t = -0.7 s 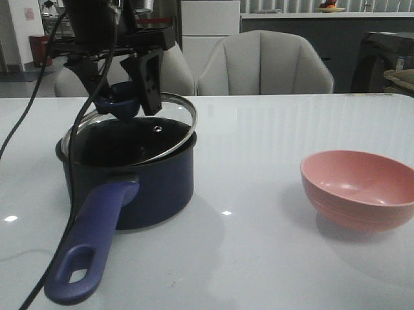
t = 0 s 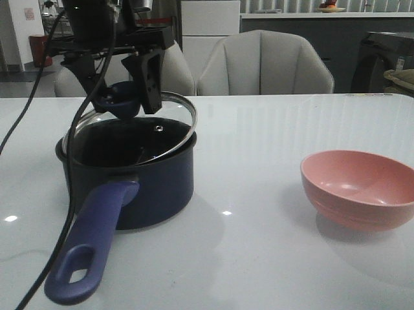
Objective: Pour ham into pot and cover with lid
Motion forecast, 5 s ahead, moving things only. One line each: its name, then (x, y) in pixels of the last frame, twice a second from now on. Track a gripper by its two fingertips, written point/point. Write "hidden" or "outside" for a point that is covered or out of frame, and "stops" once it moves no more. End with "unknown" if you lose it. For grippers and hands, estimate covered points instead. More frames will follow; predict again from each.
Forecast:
robot's left gripper: (132, 96)/(165, 94) (128, 77)/(164, 74) (91, 15)/(134, 10) outside outside stops

